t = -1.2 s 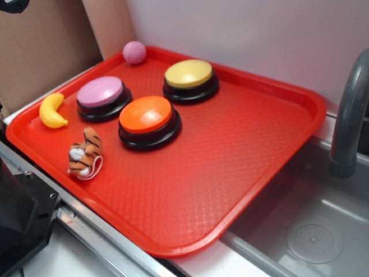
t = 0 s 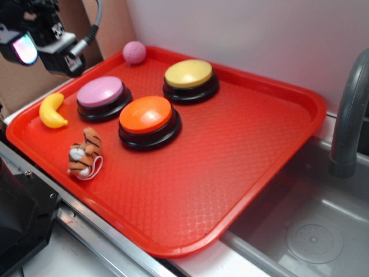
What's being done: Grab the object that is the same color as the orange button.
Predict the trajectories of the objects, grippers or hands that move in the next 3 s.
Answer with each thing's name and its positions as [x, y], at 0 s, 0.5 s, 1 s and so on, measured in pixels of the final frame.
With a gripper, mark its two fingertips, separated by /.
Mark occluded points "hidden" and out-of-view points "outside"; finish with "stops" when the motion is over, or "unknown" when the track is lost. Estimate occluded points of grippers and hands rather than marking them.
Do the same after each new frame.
orange plush tiger: [85, 155] [85, 155] [85, 155] [81, 155] [78, 156] [71, 139] [69, 100]
black robot gripper: [26, 62]/[62, 74] [47, 104]/[87, 113] [56, 134]/[96, 142] [60, 144]/[92, 149] [64, 154]/[88, 156] [61, 139]/[84, 142] [61, 96]/[84, 102]

